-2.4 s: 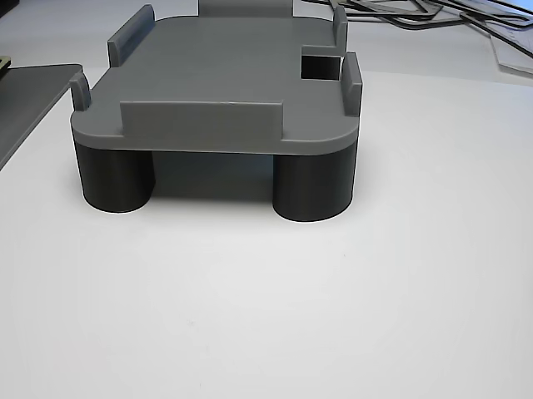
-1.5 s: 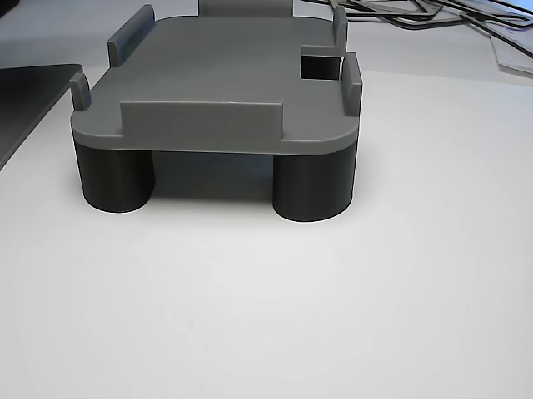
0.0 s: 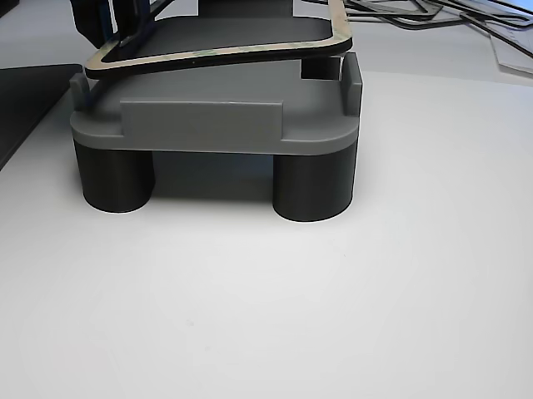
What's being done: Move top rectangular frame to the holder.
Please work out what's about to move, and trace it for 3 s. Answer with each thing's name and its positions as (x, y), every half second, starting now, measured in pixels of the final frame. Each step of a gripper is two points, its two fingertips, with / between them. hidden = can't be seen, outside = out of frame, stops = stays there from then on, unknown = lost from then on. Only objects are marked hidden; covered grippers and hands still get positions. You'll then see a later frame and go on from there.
black rectangular frame with beige tape: (233, 13) (230, 33) (226, 54) (224, 66) stops
black robot gripper: (105, 51)/(122, 47) (93, 49)/(132, 44) (81, 48)/(143, 41) (74, 47)/(150, 39) outside outside outside

